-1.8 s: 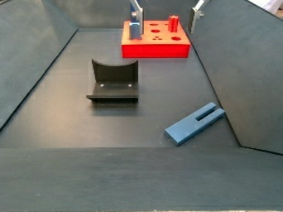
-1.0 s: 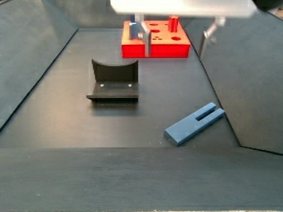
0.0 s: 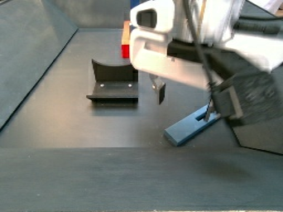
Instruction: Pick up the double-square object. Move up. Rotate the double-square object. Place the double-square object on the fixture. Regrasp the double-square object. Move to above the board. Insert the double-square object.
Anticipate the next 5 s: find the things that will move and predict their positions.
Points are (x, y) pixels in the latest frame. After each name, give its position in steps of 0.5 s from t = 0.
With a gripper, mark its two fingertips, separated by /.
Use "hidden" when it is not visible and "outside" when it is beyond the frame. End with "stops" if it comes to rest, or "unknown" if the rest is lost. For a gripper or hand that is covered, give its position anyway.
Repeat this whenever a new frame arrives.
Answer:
light blue two-pronged double-square block: (195, 124) (195, 124) (195, 124) (194, 124) (190, 122) (194, 120) (195, 112) (193, 96) (188, 81) (185, 69) (187, 70)
gripper: (163, 103)/(203, 117) (168, 111)/(204, 129) (170, 115)/(203, 133) (181, 120)/(202, 131) (183, 120)/(198, 128) (185, 121)/(200, 128) (187, 112)/(203, 120) (181, 93)/(196, 101) (174, 68)/(188, 74) (176, 67)/(187, 75) (178, 66)/(184, 76)

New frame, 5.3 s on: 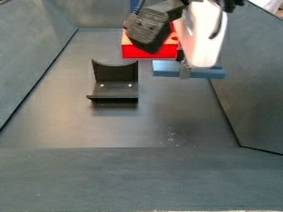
light blue two-pronged double-square block: (189, 70) (188, 72) (188, 74) (186, 75) (186, 76) (185, 76) (183, 87) (180, 101) (177, 105) stops
gripper: (180, 66)/(182, 76) (182, 67)/(180, 76) (185, 67)/(177, 75) (187, 68)/(175, 73) (189, 70)/(173, 72) (189, 71)/(173, 71) (187, 85)/(172, 86) (184, 97)/(170, 97) (191, 99)/(159, 100) (195, 84)/(161, 85) (198, 69)/(162, 70)

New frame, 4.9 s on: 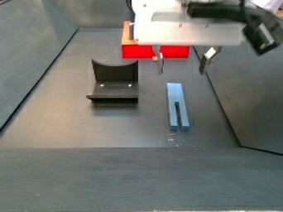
gripper: (198, 71)/(162, 72) (196, 70)/(165, 76) (191, 67)/(169, 81) (186, 65)/(175, 83) (180, 64)/(181, 85) (175, 64)/(188, 85) (169, 65)/(194, 83) (165, 67)/(198, 81) (163, 70)/(199, 77) (163, 73)/(199, 74) (163, 83)/(197, 84)

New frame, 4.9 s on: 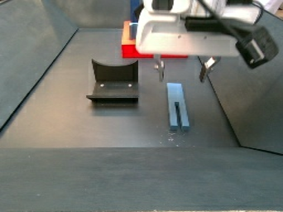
light blue two-pronged double-square block: (177, 105) (177, 105) (178, 105) (180, 95) (182, 85) (184, 71) (187, 55) (181, 43) (167, 38) (150, 38) (134, 32)
gripper: (163, 79)/(198, 80) (161, 94)/(194, 94) (166, 102)/(186, 102) (170, 92)/(185, 93) (171, 82)/(186, 83) (173, 67)/(189, 68) (176, 48)/(194, 49) (174, 35)/(192, 36) (154, 37)/(171, 37) (139, 38)/(156, 38) (124, 28)/(141, 28)

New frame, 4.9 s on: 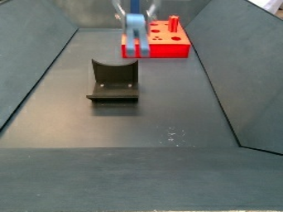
light blue two-pronged double-square block: (137, 34) (124, 24) (115, 24) (113, 36) (114, 52) (115, 68) stops
gripper: (127, 33)/(145, 34) (115, 22)/(132, 22) (105, 19)/(122, 20) (107, 28)/(123, 29) (107, 57)/(122, 56) (107, 63)/(121, 63) (97, 60)/(129, 60) (92, 36)/(127, 36) (88, 14)/(125, 13) outside outside

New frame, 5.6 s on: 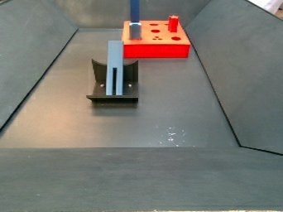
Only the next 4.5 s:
light blue two-pronged double-square block: (115, 68) (115, 68) (115, 68) (115, 68) (115, 68) (115, 67) (114, 66) (110, 49) (104, 20) (100, 0)
gripper: outside outside outside outside (97, 24)/(132, 22) (99, 48)/(131, 45) (107, 61)/(125, 59) (104, 43)/(119, 42) (99, 14)/(115, 12) outside

